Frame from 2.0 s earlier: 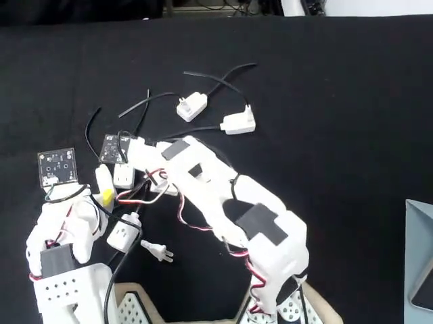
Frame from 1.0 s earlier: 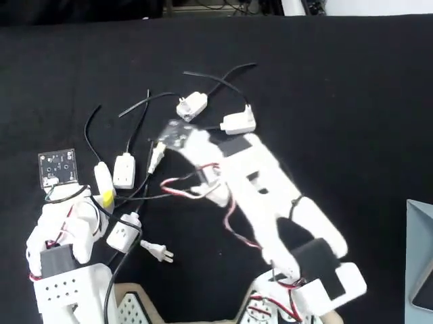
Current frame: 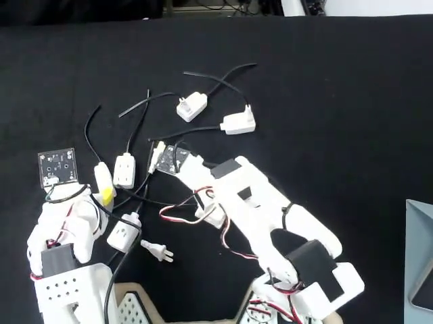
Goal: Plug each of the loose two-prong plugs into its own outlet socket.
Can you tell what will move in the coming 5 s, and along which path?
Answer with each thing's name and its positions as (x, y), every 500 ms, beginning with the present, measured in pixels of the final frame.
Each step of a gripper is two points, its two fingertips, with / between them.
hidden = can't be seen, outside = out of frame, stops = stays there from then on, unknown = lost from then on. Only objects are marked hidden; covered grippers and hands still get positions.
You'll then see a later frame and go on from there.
white two-prong plug with black cord: hidden (203, 206) (193, 164) (198, 165) (201, 194) hidden hidden (197, 201) hidden hidden hidden
left gripper: (112, 188)/(106, 186) (110, 185)/(104, 183) (101, 172)/(91, 172) (95, 163)/(60, 174) (102, 173)/(97, 172) stops
right gripper: (206, 211)/(211, 202) (202, 210)/(207, 202) (192, 169)/(198, 162) (197, 169)/(204, 162) (200, 197)/(206, 190) (200, 198)/(206, 192) (199, 196)/(205, 190) (194, 201)/(200, 194) (193, 192)/(199, 186) (204, 197)/(209, 189) (205, 194)/(211, 186)

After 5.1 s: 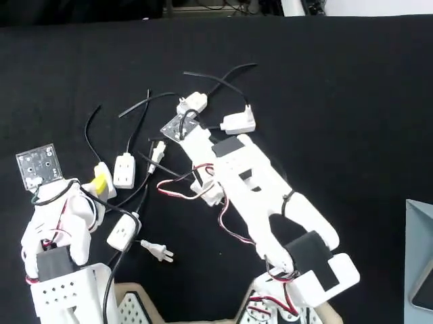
white two-prong plug with black cord: hidden (213, 193) (206, 202) hidden hidden hidden hidden hidden hidden hidden (228, 169)
right gripper: (205, 192)/(210, 185) (210, 195)/(215, 188) (202, 204)/(208, 196) (199, 204)/(205, 197) (196, 204)/(202, 197) (194, 205)/(200, 198) (196, 204)/(202, 197) (203, 203)/(209, 197) (210, 205)/(216, 198) (207, 183)/(214, 178) (224, 171)/(233, 169)

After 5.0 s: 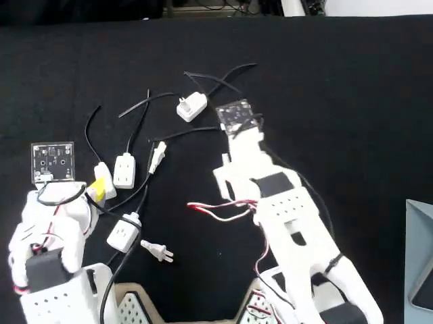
white two-prong plug with black cord: (228, 169) (238, 160) stops
white outlet socket with black cord: (124, 171) (125, 171) (125, 171) (127, 170) (126, 164) (144, 173) (164, 187) (166, 186) (169, 181) (176, 186) (182, 190)
white outlet socket with inserted plug: (191, 107) (191, 107) (191, 107) (191, 107) (191, 107) (198, 112) (205, 118) stops
left gripper: (104, 178)/(97, 178) (114, 180)/(100, 175) (134, 171)/(110, 168) (140, 170)/(117, 166) (137, 164)/(119, 158) (153, 173)/(137, 165) (174, 189)/(158, 179) (174, 184)/(159, 175) (169, 176)/(157, 169) (176, 187)/(163, 178) (183, 199)/(170, 187)
right gripper: (224, 171)/(233, 169) (234, 163)/(243, 162) stops

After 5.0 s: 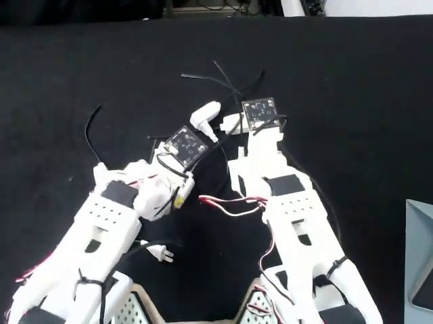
white two-prong plug with black cord: (241, 162) (241, 162) (241, 162) (241, 162) (237, 166) (215, 185) (190, 205) (186, 211) (192, 211) (196, 199) (184, 188)
white outlet socket with black cord: (182, 190) (182, 190) (181, 189) (180, 188) (177, 187) (176, 187) (175, 187) (175, 187) (173, 190) (177, 187) (179, 186)
left gripper: (183, 199)/(170, 187) (183, 201)/(169, 187) (183, 203)/(168, 188) (181, 200)/(166, 186) (172, 182)/(160, 174) (165, 175)/(156, 171) (162, 169)/(156, 167) (175, 182)/(165, 177) (187, 192)/(156, 177) (167, 175)/(132, 172) (132, 164)/(98, 170)
right gripper: (237, 165)/(246, 163) (237, 165)/(246, 163) (237, 165)/(246, 163) (237, 165)/(246, 163) (234, 170)/(242, 168) (212, 192)/(221, 187) (189, 212)/(196, 206) (186, 217)/(193, 211) (189, 215)/(197, 209) (193, 205)/(200, 198) (182, 194)/(189, 187)

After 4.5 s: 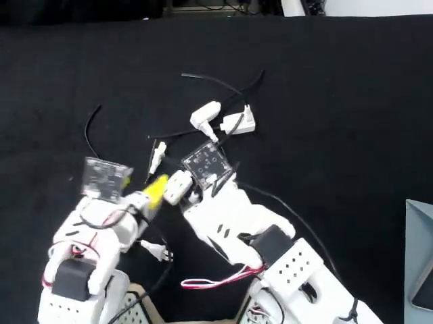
white two-prong plug with black cord: (196, 199) (184, 188) (174, 183) (168, 184) hidden hidden hidden hidden hidden hidden hidden
left gripper: (167, 175)/(132, 172) (132, 164)/(98, 170) (111, 157)/(78, 168) (111, 157)/(78, 168) (111, 157)/(78, 168) (111, 157)/(78, 168) (111, 157)/(78, 168) (111, 157)/(78, 168) (111, 157)/(78, 168) (111, 157)/(78, 168) (120, 158)/(86, 168)
right gripper: (193, 205)/(200, 198) (182, 194)/(189, 187) (173, 188)/(179, 181) (168, 190)/(174, 183) (168, 191)/(174, 183) (169, 191)/(175, 184) (170, 191)/(176, 184) (172, 194)/(178, 186) (174, 198)/(180, 191) stops

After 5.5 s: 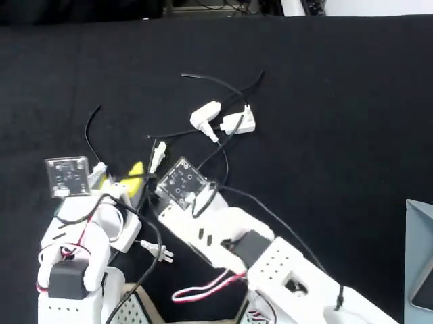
white two-prong plug with black cord: hidden hidden (177, 201) (179, 188) hidden hidden hidden hidden hidden hidden hidden
left gripper: (141, 161)/(106, 166) (162, 186)/(131, 171) (135, 163)/(100, 163) (126, 156)/(91, 161) stops
right gripper: (167, 208)/(173, 200) (168, 212)/(174, 205) (174, 207)/(180, 200) (177, 194)/(183, 187) (176, 188)/(182, 180) (174, 190)/(180, 183) (174, 193)/(180, 185) (175, 198)/(181, 190) (177, 197)/(183, 189) (179, 195)/(185, 187) (180, 193)/(186, 186)

